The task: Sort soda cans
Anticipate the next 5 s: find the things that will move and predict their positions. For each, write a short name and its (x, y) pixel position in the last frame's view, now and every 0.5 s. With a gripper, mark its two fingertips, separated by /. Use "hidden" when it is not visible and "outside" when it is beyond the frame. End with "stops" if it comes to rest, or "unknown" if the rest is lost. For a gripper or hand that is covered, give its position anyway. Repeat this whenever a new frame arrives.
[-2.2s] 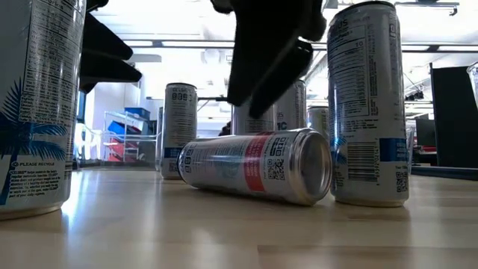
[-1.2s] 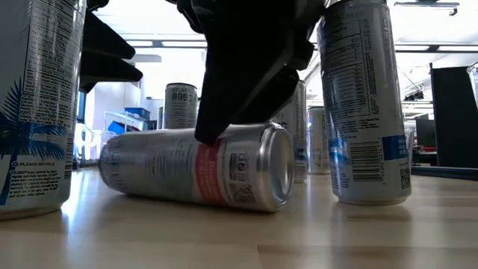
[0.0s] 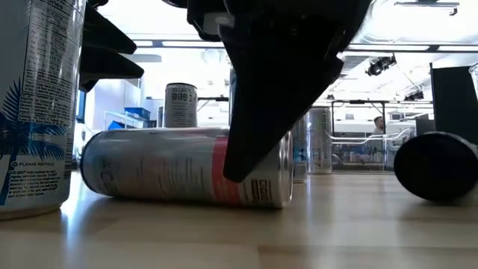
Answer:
white can with red band: (187, 166) (196, 166) hidden hidden hidden hidden hidden hidden (261, 4) (291, 10) (310, 15)
white can with blue band: (442, 167) (438, 167) (436, 167) (423, 167) (405, 166) (387, 166) (366, 165) (345, 165) (328, 165) (320, 164) (320, 164)
robot's left gripper: (140, 53)/(132, 29) (147, 42)/(139, 18) outside outside outside outside outside outside outside outside outside
robot's right gripper: (228, 176)/(247, 166) (234, 185)/(248, 173) outside outside outside outside outside outside outside outside outside

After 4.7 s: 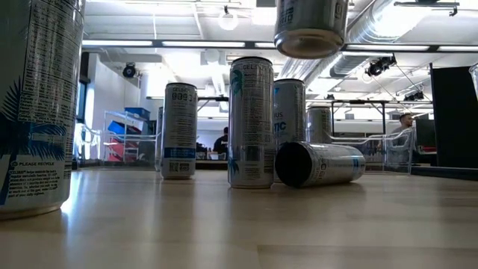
robot's left gripper: outside outside outside outside outside (290, 5)/outside (271, 22)/(276, 9) stops

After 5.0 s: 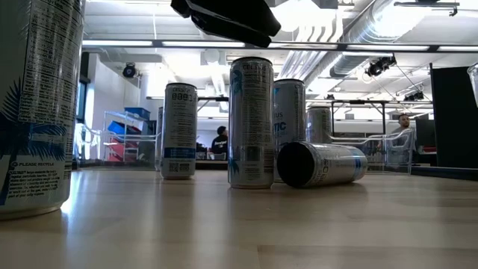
white can with blue band: (322, 164) (322, 164) (322, 164) (322, 164) (322, 164) (322, 164) (326, 164) (343, 164) (346, 151) (369, 84) (391, 17)
robot's left gripper: (270, 23)/(277, 7) (270, 23)/(277, 7) (270, 23)/(277, 7) outside outside (146, 1)/outside outside outside outside outside outside
robot's right gripper: outside outside outside outside (368, 61)/(345, 68) (354, 129)/(331, 127) (364, 155)/(338, 150) (390, 153)/(362, 152) (380, 181)/(355, 174) (422, 162)/(397, 157) (400, 33)/(385, 46)

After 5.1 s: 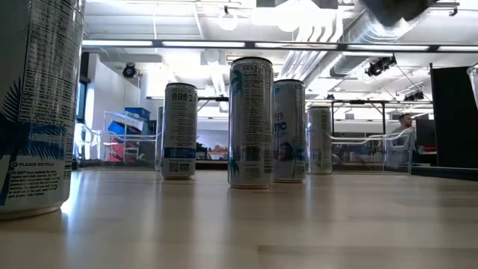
white can with blue band: (396, 4) hidden hidden hidden hidden hidden hidden hidden (140, 7) (81, 41) (74, 111)
robot's left gripper: outside outside outside outside outside outside outside outside outside (87, 53)/(93, 34) (92, 85)/(85, 65)
robot's right gripper: outside/(372, 9) outside outside outside outside outside outside outside/(305, 1) outside/(333, 2) outside outside

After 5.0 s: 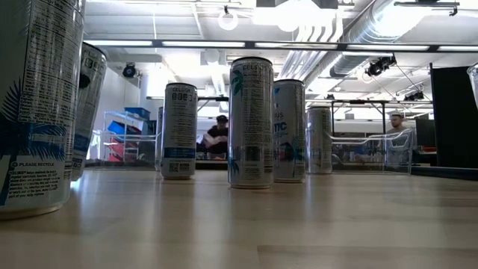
orange-lettered Tropical Vibe can: (320, 140) (320, 140) (320, 140) (320, 140) (320, 135) (322, 127) (331, 107) (351, 68) (348, 71) (330, 103) (326, 109)
robot's left gripper: (92, 85)/(85, 65) (90, 87)/(76, 61) (99, 26)/outside outside outside outside outside outside outside outside outside
robot's right gripper: outside outside outside/(328, 12) (311, 77)/(330, 82) (307, 111)/(326, 111) (309, 120)/(323, 119) (317, 67)/(330, 70) (340, 1)/(339, 22) (343, 31)/(334, 51) (319, 54)/(305, 75) outside/(325, 23)

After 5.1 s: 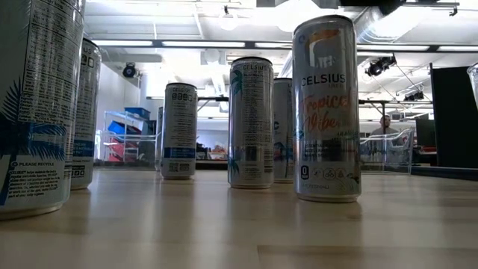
orange-lettered Tropical Vibe can: (326, 109) (326, 109) (325, 109) (324, 109) (321, 103) (276, 3) (212, 38) (148, 72) (138, 99) (142, 124) (145, 139)
robot's left gripper: outside outside (319, 29)/outside (329, 48)/(342, 13) (333, 45)/(344, 19) outside (153, 1)/(167, 1) (132, 43)/(147, 46) (134, 95)/(149, 97) (140, 111)/(156, 112) (145, 110)/(162, 110)
robot's right gripper: outside/(340, 1) outside outside outside outside outside outside outside outside outside outside

